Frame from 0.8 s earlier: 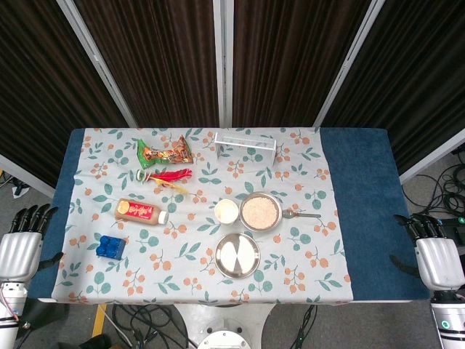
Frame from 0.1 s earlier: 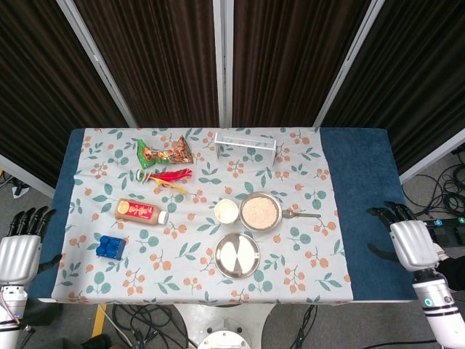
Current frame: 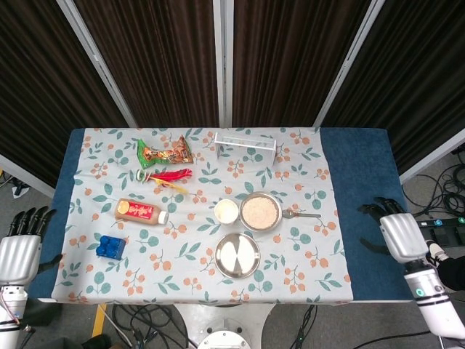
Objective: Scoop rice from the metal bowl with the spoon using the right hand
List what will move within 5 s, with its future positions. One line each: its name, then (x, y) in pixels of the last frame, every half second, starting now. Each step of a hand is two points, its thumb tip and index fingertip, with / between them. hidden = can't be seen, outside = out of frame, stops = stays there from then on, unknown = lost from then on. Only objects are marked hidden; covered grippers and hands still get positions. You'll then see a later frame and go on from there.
metal spoon: (300, 214) (300, 214) (300, 214) (300, 214) (300, 214) (300, 214) (300, 214) (301, 213) (297, 205) (283, 202) (269, 203)
right robot hand: (360, 238)/(357, 209) (320, 220)/(315, 204) (312, 220)/(308, 207) (307, 220)/(304, 209) (307, 220)/(304, 209) (307, 219)/(303, 211) (306, 218)/(303, 213) (309, 217)/(306, 212) (305, 206)/(301, 200) (289, 200)/(284, 193) (273, 201)/(268, 193)

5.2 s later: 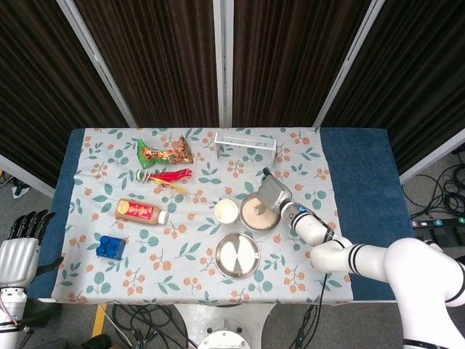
metal spoon: (266, 203) (267, 206) (270, 202) (255, 198) (238, 199) (236, 196) (234, 197) (232, 200) (240, 206) (242, 241) (239, 253)
right robot hand: (269, 201)/(264, 194) (270, 204)/(265, 197) (276, 199)/(271, 193) (263, 196)/(256, 189) (244, 195)/(237, 190) (241, 190)/(232, 187) (238, 191)/(230, 188) (236, 195)/(227, 193) (239, 203)/(228, 202) (242, 233)/(233, 230) (240, 246)/(230, 241)

